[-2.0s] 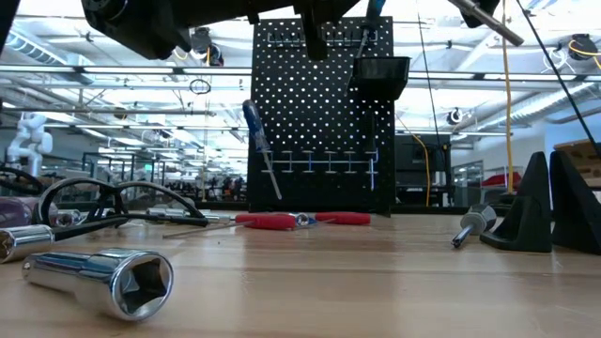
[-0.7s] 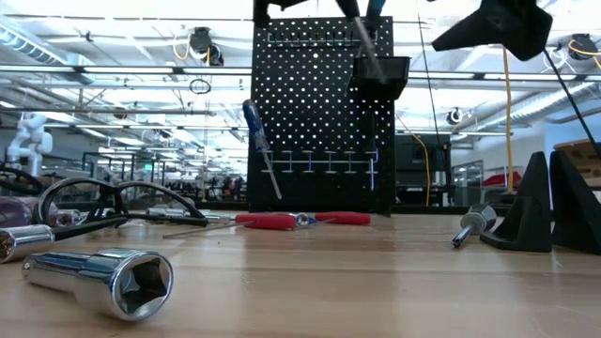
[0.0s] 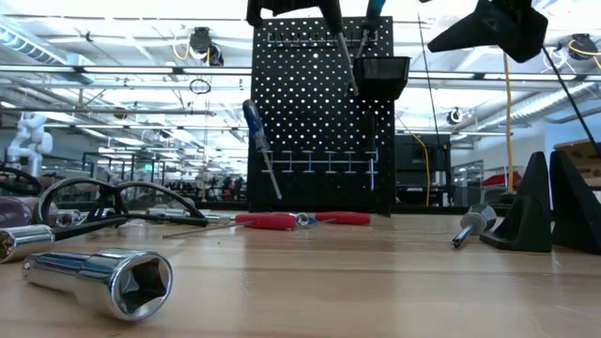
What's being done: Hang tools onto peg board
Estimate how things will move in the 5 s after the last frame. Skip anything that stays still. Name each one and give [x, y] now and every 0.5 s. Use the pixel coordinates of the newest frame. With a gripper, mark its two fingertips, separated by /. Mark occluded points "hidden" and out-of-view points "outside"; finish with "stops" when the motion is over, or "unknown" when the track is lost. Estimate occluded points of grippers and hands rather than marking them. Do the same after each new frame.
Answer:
black-handled screwdriver: [335, 26] [338, 55] [280, 40] [266, 37] [261, 35] [262, 35] [262, 35] [275, 51] [310, 69] [331, 81] [335, 92]
black wedge-shaped piece: [522, 208] [522, 208] [522, 208] [522, 208] [534, 210] [549, 210] [578, 225] hidden hidden hidden hidden
robot's left gripper: outside [335, 24]/[342, 16] [283, 12]/[286, 2] [262, 6]/outside [264, 7]/outside [264, 6]/outside [264, 8]/outside [275, 26]/[277, 17] [314, 47]/[319, 40] [333, 61]/[340, 57] [332, 73]/[339, 68]
robot's right gripper: [419, 3]/[429, 48] [390, 14]/[414, 61] [386, 126]/[422, 141] [438, 165]/[438, 165] [525, 198]/[525, 198] [545, 192]/[545, 192] [524, 218]/[524, 218] outside [500, 103]/[500, 103] [464, 66]/[464, 66] [460, 83]/[460, 83]

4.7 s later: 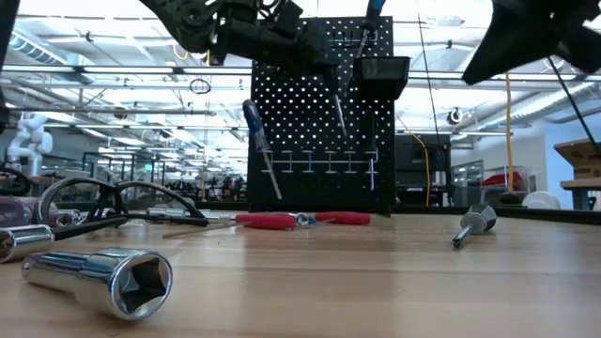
black-handled screwdriver: [332, 85] [337, 96] [341, 111] [347, 120] [348, 128] [349, 143] [351, 149] stops
robot's left gripper: [331, 65]/[338, 60] [335, 76]/[342, 71] [338, 93]/[345, 89] [349, 102]/[357, 99] [346, 111]/[353, 108] [340, 119]/[353, 115] [341, 124]/[354, 120] [335, 82]/[347, 76] [262, 70]/[269, 53] [222, 85]/[227, 64] [223, 85]/[226, 69]
robot's right gripper: [465, 81]/[465, 81] [457, 86]/[457, 86] [454, 91]/[454, 91] [454, 91]/[454, 91] [456, 93]/[456, 93] [455, 92]/[455, 92] [454, 91]/[454, 91] [456, 94]/[456, 94] [450, 93]/[450, 93] [428, 92]/[428, 92] [563, 179]/[563, 179]

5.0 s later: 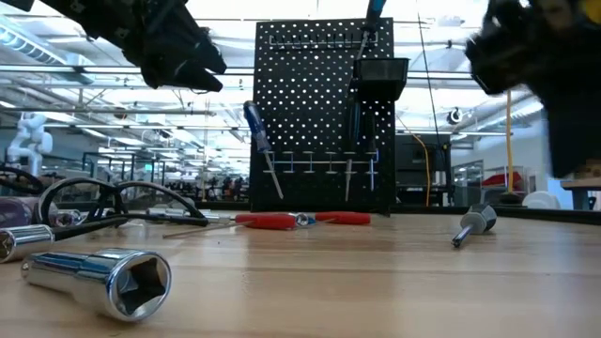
gray and black screwdriver: [474, 223] [474, 223] [474, 223] [474, 223] [474, 223] [474, 223] [474, 223] [473, 224] [462, 225] [438, 202] [453, 125]
robot's left gripper: [223, 85]/[226, 69] [223, 85]/[226, 69] [223, 85]/[226, 69] [223, 84]/[226, 68] [266, 102]/[272, 72] [368, 119]/[390, 91] [431, 159]/[462, 138] [452, 193]/[485, 181] [450, 223]/[483, 223] [454, 228]/[465, 229] [469, 89]/[478, 83]
robot's right gripper: [563, 179]/[563, 179] outside outside outside [515, 160]/[517, 161] [555, 171]/[570, 167] [544, 167]/[562, 169] [577, 172]/[596, 174] [571, 167]/[590, 170] [571, 167]/[591, 170] [577, 149]/[595, 153]

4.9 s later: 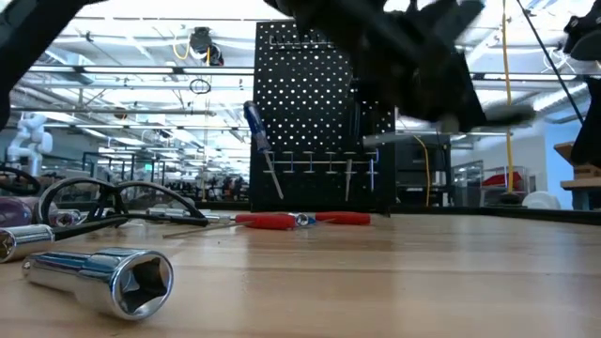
gray and black screwdriver: [453, 125] hidden hidden hidden hidden [296, 2] [324, 4] [342, 14] [342, 26] [318, 39] [323, 65]
robot's left gripper: [473, 122]/[483, 117] outside outside outside outside outside outside outside outside [308, 28]/[312, 21] [310, 66]/[315, 62]
robot's right gripper: [574, 160]/[594, 163] [553, 65]/[556, 82] outside/[465, 19] outside outside outside [310, 27]/[310, 28] [332, 52]/[332, 53] [346, 65]/[348, 74] [411, 79]/[416, 85] [416, 85]/[421, 89]

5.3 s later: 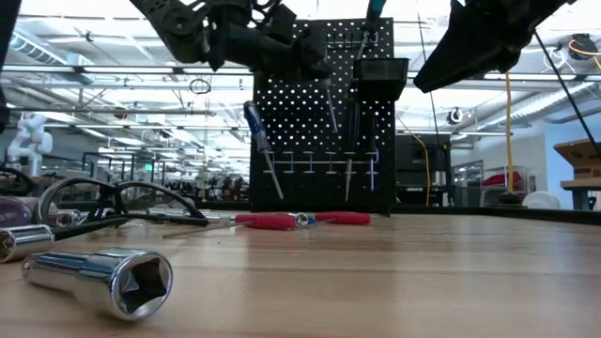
gray and black screwdriver: [326, 81] [322, 99] [327, 114] [333, 133] [331, 147] stops
gray-handled flathead screwdriver: [171, 210] [171, 210] [171, 210] [171, 210] [171, 210] [171, 210] [171, 210] [171, 210] [171, 210] [172, 210] [219, 146]
robot's left gripper: [323, 70]/[329, 67] [320, 86]/[326, 84] [323, 100]/[329, 98] [332, 121]/[337, 121] [326, 131]/[337, 129] [322, 133]/[336, 132] [305, 81]/[315, 74] [179, 149]/[199, 144] [160, 203]/[181, 207] [171, 222]/[190, 226] [196, 210]/[203, 212]
robot's right gripper: [416, 85]/[421, 89] [415, 85]/[420, 89] [415, 84]/[420, 89] [415, 84]/[419, 89] [414, 84]/[419, 89] [414, 84]/[419, 89] [417, 86]/[421, 91] [401, 74]/[407, 82] [406, 77]/[411, 86] stops

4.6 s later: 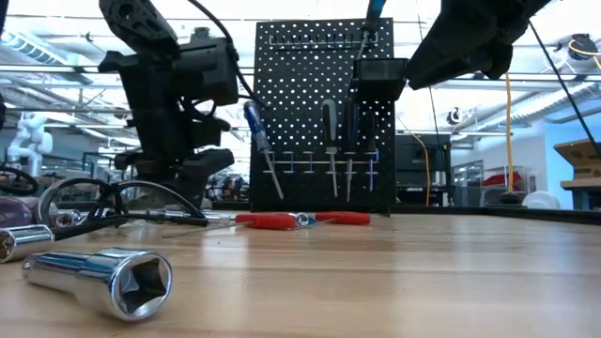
gray-handled flathead screwdriver: [173, 210] [230, 129] [276, 65] hidden hidden hidden [324, 4] [321, 12] [318, 20] [313, 37] [305, 69]
robot's left gripper: [174, 222]/[189, 226] [215, 195]/[222, 196] outside outside outside outside outside outside outside [299, 36]/[305, 30] [294, 58]/[300, 54]
robot's right gripper: [406, 77]/[410, 86] [406, 76]/[410, 85] [390, 38]/[396, 47] outside outside outside outside [338, 23]/[338, 24] outside/[356, 21] [421, 42]/[430, 56] [419, 41]/[429, 54]

